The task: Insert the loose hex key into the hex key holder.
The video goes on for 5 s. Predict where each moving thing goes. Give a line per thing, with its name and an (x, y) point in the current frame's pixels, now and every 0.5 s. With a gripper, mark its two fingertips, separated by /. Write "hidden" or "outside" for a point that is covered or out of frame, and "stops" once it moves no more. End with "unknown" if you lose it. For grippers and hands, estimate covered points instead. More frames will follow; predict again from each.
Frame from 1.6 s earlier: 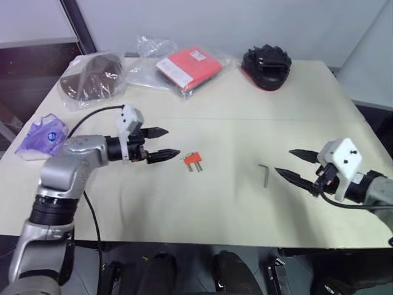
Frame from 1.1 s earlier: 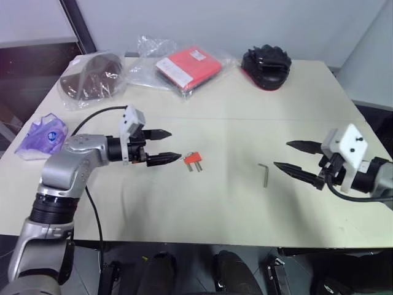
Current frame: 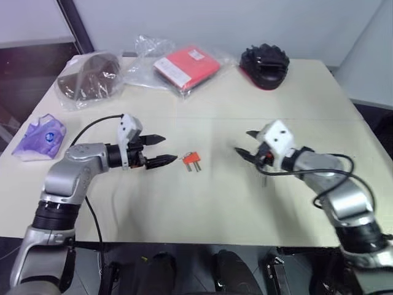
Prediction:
orange hex key holder: (192, 160) (192, 160) (192, 160) (192, 160) (186, 161) (180, 162) (177, 162) (185, 157) (199, 150) (207, 133) (201, 119)
left gripper: (166, 138)/(178, 157) (162, 140)/(175, 159) (159, 143)/(172, 160) (157, 144)/(171, 162) (157, 144)/(171, 162) (156, 146)/(170, 164) (157, 149)/(170, 168) (161, 146)/(173, 165) (166, 138)/(177, 156) (182, 126)/(191, 146) (193, 117)/(199, 139)
right gripper: (246, 132)/(234, 147) (231, 138)/(220, 153) (216, 143)/(207, 158) (209, 148)/(199, 162) (201, 151)/(192, 165) (192, 154)/(184, 168) (186, 156)/(179, 171) (192, 152)/(186, 165) (204, 145)/(202, 155) (213, 127)/(212, 138) (207, 114)/(208, 124)

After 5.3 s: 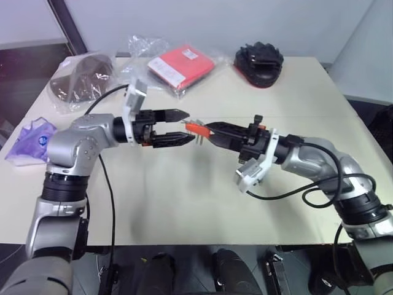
orange hex key holder: (198, 130) (196, 133) (198, 132) (201, 131) (202, 131) (195, 124) (193, 125) (193, 124) (199, 124) (199, 117) (200, 111)
silver L-shaped hex key: (262, 173) (262, 173) (262, 173) (262, 173) hidden (265, 175) (265, 175) (267, 175) (241, 91) (224, 87) (211, 83)
left gripper: (190, 115)/(196, 136) (193, 116)/(198, 138) (199, 123)/(202, 134) (203, 128)/(205, 132) (204, 128)/(206, 132) (198, 122)/(200, 125) (195, 123)/(197, 126) (195, 122)/(196, 125) (202, 122)/(204, 125) (202, 114)/(204, 117) (202, 108)/(204, 111)
right gripper: (204, 125)/(206, 135) (202, 128)/(205, 139) (204, 126)/(206, 137) (207, 124)/(208, 135) (214, 121)/(216, 149) (266, 146)/(244, 161) (268, 157)/(254, 175) (265, 168)/(262, 170) (243, 79)/(240, 81) (227, 73)/(224, 75) (214, 69)/(211, 71)

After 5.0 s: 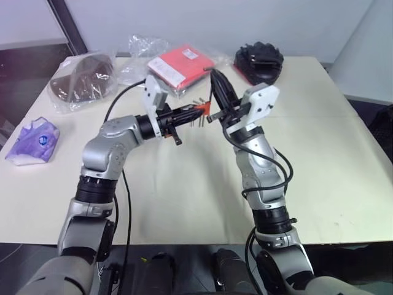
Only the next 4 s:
orange hex key holder: (200, 111) (200, 111) (201, 111) (201, 111) (201, 111) (206, 113) (219, 148) (222, 162) (224, 163)
silver L-shaped hex key: (211, 83) (209, 85) (208, 86) (209, 87) (208, 100) (212, 112) (223, 150) (227, 163) (230, 165)
left gripper: (202, 108)/(204, 111) (203, 108)/(204, 111) (203, 108)/(205, 111) (204, 108)/(206, 111) (204, 107)/(206, 110) (208, 110)/(210, 113) (220, 145)/(222, 147) (224, 158)/(225, 160) (196, 143)/(209, 149)
right gripper: (214, 69)/(211, 71) (212, 70)/(209, 72) (211, 71)/(208, 73) (212, 72)/(209, 74) (214, 84)/(207, 88) (245, 115)/(230, 123) (270, 156)/(254, 165) (274, 157)/(257, 166) (273, 167)/(257, 178)

